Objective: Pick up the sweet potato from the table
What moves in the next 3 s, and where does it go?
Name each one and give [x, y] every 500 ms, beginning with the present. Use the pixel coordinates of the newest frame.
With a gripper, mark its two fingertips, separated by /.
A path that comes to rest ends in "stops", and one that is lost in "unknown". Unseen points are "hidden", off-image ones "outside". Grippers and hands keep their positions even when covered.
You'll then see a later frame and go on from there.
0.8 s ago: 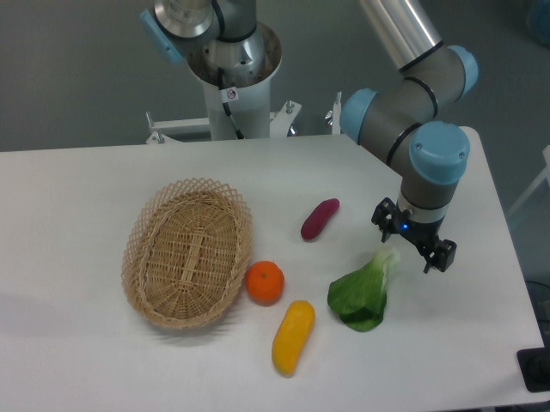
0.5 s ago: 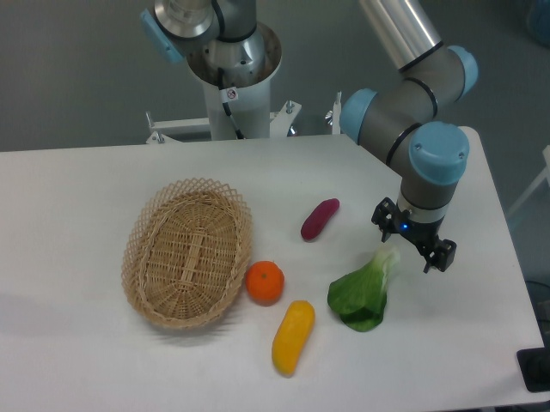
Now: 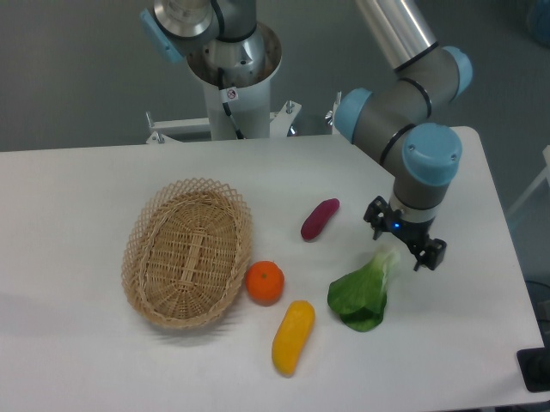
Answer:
purple sweet potato: [320, 219] [320, 219] [320, 219] [320, 219] [320, 218] [331, 222] [355, 233]
black robot gripper: [375, 238]/[417, 269] [333, 223]/[371, 255] [321, 220]/[354, 248] [308, 216]/[337, 241] [306, 216]/[328, 234] [320, 222]/[337, 234] [345, 234]/[363, 246]

